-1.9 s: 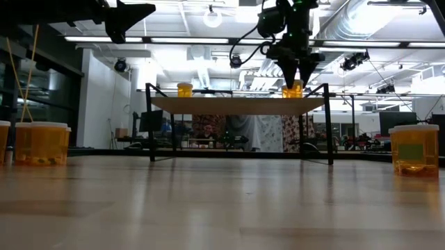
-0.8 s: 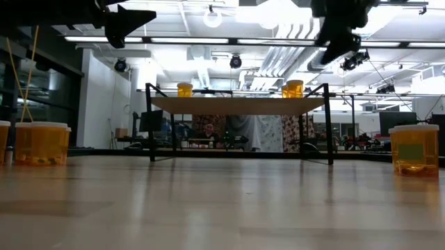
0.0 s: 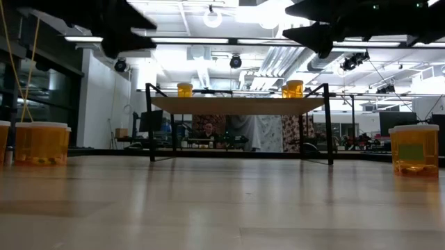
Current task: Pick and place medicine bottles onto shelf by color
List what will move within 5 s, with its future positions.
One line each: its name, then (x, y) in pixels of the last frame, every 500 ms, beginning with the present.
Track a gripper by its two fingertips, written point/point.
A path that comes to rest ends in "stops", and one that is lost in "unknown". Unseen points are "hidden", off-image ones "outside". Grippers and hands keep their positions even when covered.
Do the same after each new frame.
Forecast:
amber medicine bottle: (49, 144) (49, 144) (49, 144) (49, 144) (49, 144) (49, 144) (50, 141) (64, 127) (115, 104) (165, 81) (182, 80)
white bottle lid: (49, 124) (49, 124) (49, 124) (49, 124) (49, 124) (49, 124) (51, 122) (66, 109) (116, 89) (165, 69) (181, 68)
robot's left gripper: (156, 47)/(157, 32) (96, 90)/(86, 81) (71, 113)/(51, 110) (68, 123)/(39, 123) (50, 135)/(19, 134) (62, 140)/(33, 141) (56, 140)/(35, 140) (70, 122)/(54, 119) (138, 49)/(129, 41) (189, 63)/(189, 61) (180, 81)/(183, 79)

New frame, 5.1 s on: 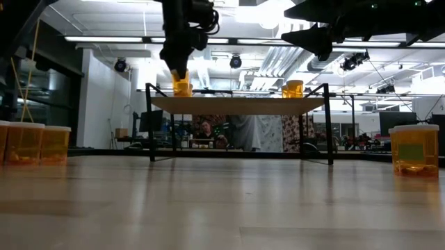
robot's left gripper: (178, 81)/(182, 79) (177, 82)/(181, 80) (179, 89)/(183, 87) (178, 89)/(185, 86) (186, 71)/(193, 67) (192, 48)/(201, 45) (184, 50)/(185, 50) (194, 68)/(194, 68) (188, 74)/(188, 74) (186, 74)/(186, 74) (191, 80)/(191, 80)

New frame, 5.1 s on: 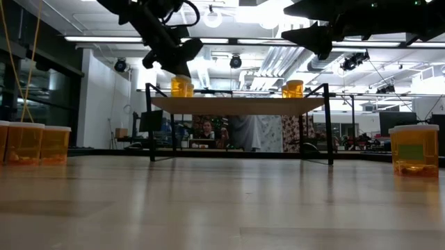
robot's left gripper: (189, 78)/(189, 78) (184, 66)/(184, 66) (185, 65)/(185, 65) (183, 70)/(183, 70) (182, 75)/(182, 75) (183, 79)/(183, 79) (179, 73)/(179, 73) (167, 40)/(167, 40) (157, 38)/(157, 38) stops
robot's right gripper: (283, 13)/(281, 35) (284, 12)/(281, 34) (284, 12)/(281, 34) (284, 12)/(281, 34) (284, 10)/(281, 33) (284, 10)/(281, 32) (284, 10)/(281, 32) (282, 11)/(281, 34) (245, 42)/(249, 48) (224, 75)/(226, 76) (221, 103)/(221, 103)

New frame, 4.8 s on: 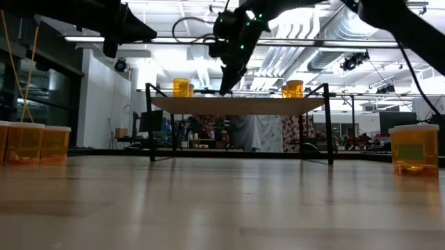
white bottle lid: hidden hidden hidden hidden hidden hidden hidden hidden hidden (222, 52) (243, 53)
robot's left gripper: (157, 35)/(157, 35) (157, 35)/(157, 35) (157, 35)/(157, 35) (157, 35)/(157, 35) (157, 35)/(157, 35) (157, 35)/(157, 35) (157, 35)/(157, 35) (157, 35)/(157, 35) (158, 32)/(158, 32) (158, 21)/(158, 21) (157, 22)/(157, 21)
robot's right gripper: (221, 95)/(222, 95) (221, 103)/(222, 104) (220, 91)/(221, 92) (217, 93)/(218, 95) (218, 95)/(220, 98) (218, 102)/(221, 105) (221, 104)/(222, 105) (224, 97)/(224, 97) (231, 76)/(231, 76) (226, 42)/(226, 42) (248, 42)/(248, 42)

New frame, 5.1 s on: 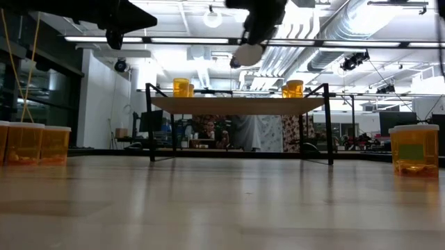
white bottle lid: (248, 54) (238, 27) (229, 21) (220, 15) (218, 18) (218, 18) (218, 17) (218, 18) (211, 27) (196, 15) (186, 38)
robot's left gripper: (157, 21)/(157, 21) (175, 16)/(175, 15) (199, 24)/(199, 21) (212, 24)/(219, 28) (210, 21)/(222, 28) (217, 14)/(227, 18) (219, 12)/(227, 15) (220, 14)/(225, 17) (212, 23)/(219, 29) (195, 13)/(204, 19) (189, 34)/(195, 33)
robot's right gripper: (253, 44)/(253, 44) (244, 18)/(244, 18) (232, 11)/(232, 11) (223, 4)/(223, 4) (221, 7)/(221, 7) (221, 5)/(221, 5) (221, 5)/(221, 5) (222, 2)/(221, 5) outside/(224, 2) outside outside/(240, 11)

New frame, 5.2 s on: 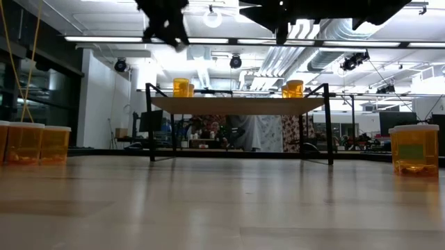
white bottle lid: (181, 47) (181, 71) (179, 75) (182, 79) (185, 77) (187, 76) (192, 73) (197, 70) (200, 71) (201, 79) (201, 85)
robot's left gripper: (182, 51)/(189, 46) (179, 77)/(188, 71) (178, 82)/(187, 76) (178, 84)/(187, 78) (183, 83)/(192, 77) (187, 76)/(195, 69) (193, 55)/(199, 46) (189, 63)/(197, 57) (198, 75)/(206, 71) (200, 78)/(209, 75) (197, 88)/(205, 86)

